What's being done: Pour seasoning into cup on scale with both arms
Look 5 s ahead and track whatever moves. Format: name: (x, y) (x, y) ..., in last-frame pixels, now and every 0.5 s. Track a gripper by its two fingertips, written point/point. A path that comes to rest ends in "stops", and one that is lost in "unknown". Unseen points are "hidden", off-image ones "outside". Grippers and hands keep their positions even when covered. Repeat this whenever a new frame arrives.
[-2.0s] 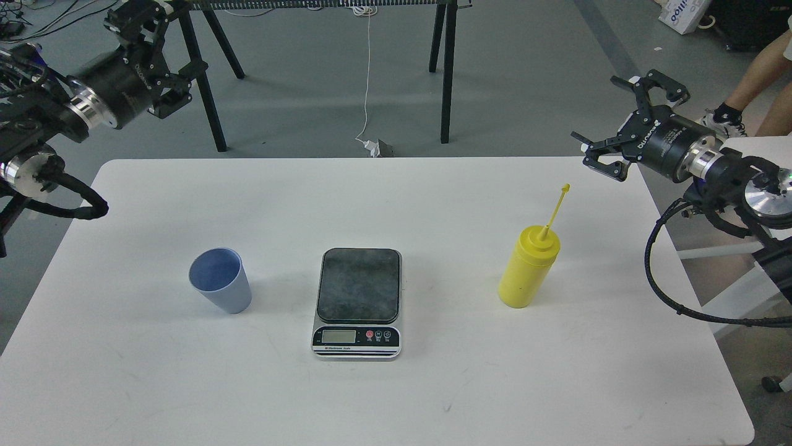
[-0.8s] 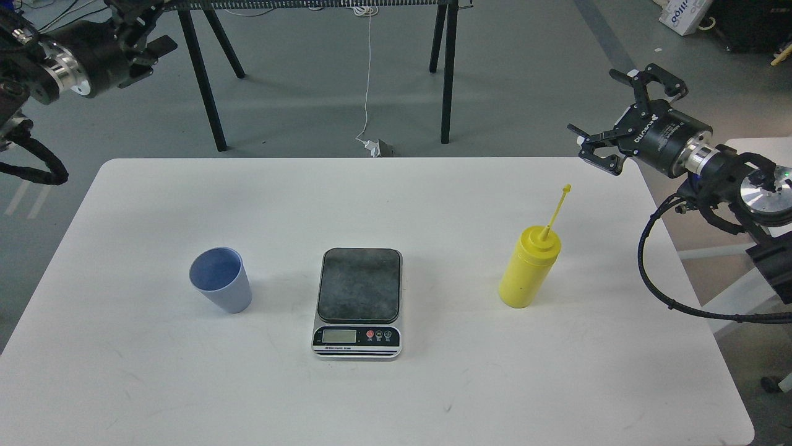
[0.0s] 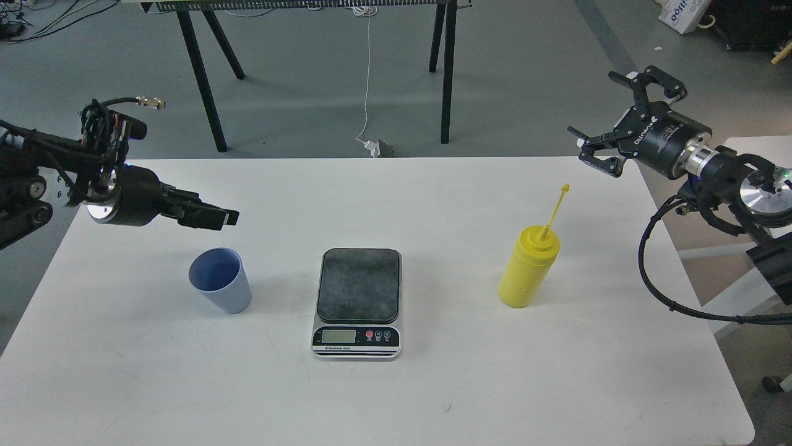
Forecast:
blue plastic cup: (220, 280) (220, 280) (220, 280) (220, 280) (220, 280) (219, 266) (216, 246) (272, 188) (346, 228) (340, 262) (345, 266)
robot's left gripper: (235, 218)/(198, 200) (228, 253)/(192, 234) (222, 269)/(185, 252) (223, 264)/(190, 250) (219, 269)/(195, 259) (211, 270)/(206, 268) (204, 270)/(202, 269) (245, 164)/(243, 163) (336, 218)/(334, 216) (328, 250)/(327, 248) (338, 257)/(320, 244)

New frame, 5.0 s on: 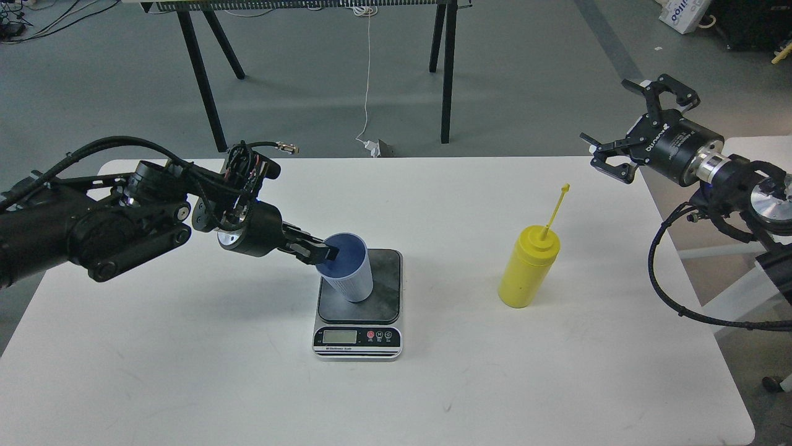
yellow squeeze bottle: (530, 265) (530, 265) (530, 265) (530, 265) (530, 265) (530, 265) (530, 265) (530, 265) (530, 265) (527, 252) (520, 126)
robot's left gripper: (339, 258)/(319, 244) (344, 232)/(312, 215) (265, 25)/(241, 53) (141, 24)/(145, 73) (155, 58)/(156, 104) (166, 71)/(166, 116) (162, 83)/(161, 127) (162, 86)/(161, 130) (162, 90)/(161, 134) stops
robot's right gripper: (625, 83)/(586, 131) (631, 77)/(590, 125) (619, 83)/(582, 132) (622, 76)/(586, 128) (719, 127)/(666, 153) (636, 255)/(596, 272) (586, 273)/(549, 292) (562, 270)/(526, 290) (543, 262)/(508, 282) (509, 266)/(505, 269) (518, 117)/(514, 123)

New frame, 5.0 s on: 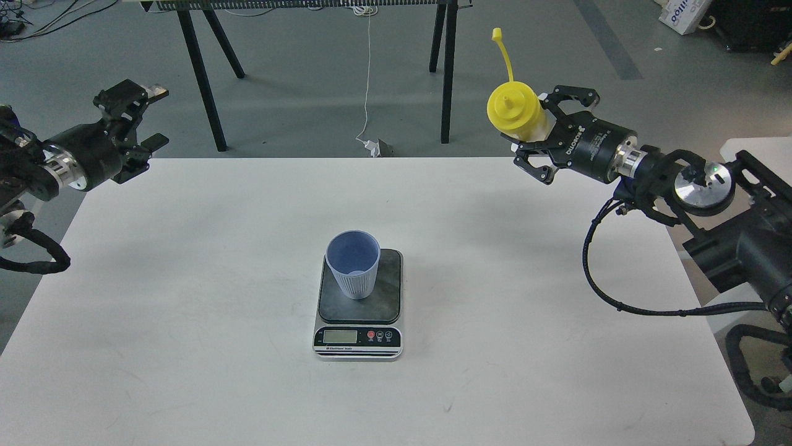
yellow squeeze bottle: (520, 113) (401, 137) (395, 138) (394, 162) (394, 186) (410, 117) (479, 37) (547, 158) (551, 226) (543, 254) (534, 270)
robot's left gripper: (161, 94)/(161, 137) (158, 85)/(159, 129) (141, 80)/(144, 126) (143, 81)/(146, 126) (145, 82)/(147, 127) (145, 83)/(147, 128) (142, 84)/(144, 129) (147, 90)/(148, 134) (151, 94)/(152, 137) stops
robot's right gripper: (511, 108)/(508, 114) (405, 107)/(408, 113) (397, 111)/(400, 117) (396, 141)/(399, 146) (393, 160)/(397, 166) (408, 81)/(409, 89) (495, 42)/(488, 47) (532, 168)/(523, 172) (546, 223)/(528, 230) (540, 252)/(517, 262) (544, 266)/(506, 285)

